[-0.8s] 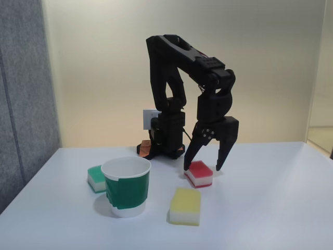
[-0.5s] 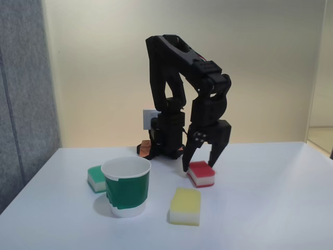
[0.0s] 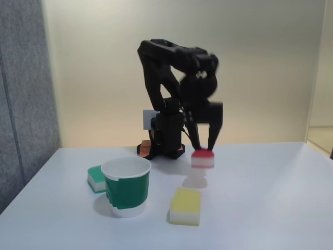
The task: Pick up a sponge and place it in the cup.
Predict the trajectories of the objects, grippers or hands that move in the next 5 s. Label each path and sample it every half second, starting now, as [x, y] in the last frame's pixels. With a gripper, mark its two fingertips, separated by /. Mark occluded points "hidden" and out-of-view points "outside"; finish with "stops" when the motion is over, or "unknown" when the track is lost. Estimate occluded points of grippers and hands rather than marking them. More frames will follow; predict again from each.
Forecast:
red and white sponge: [203, 158] [166, 124] [129, 127] [125, 136] [125, 163] [124, 185] stops
black robot gripper: [198, 152]/[209, 152] [172, 124]/[180, 127] [140, 130]/[145, 134] [134, 138]/[143, 141] [145, 133]/[152, 136] [157, 122]/[160, 124] [161, 117]/[163, 118] [160, 133]/[162, 135] [162, 157]/[163, 158] [163, 164]/[164, 166] [164, 170]/[164, 171]

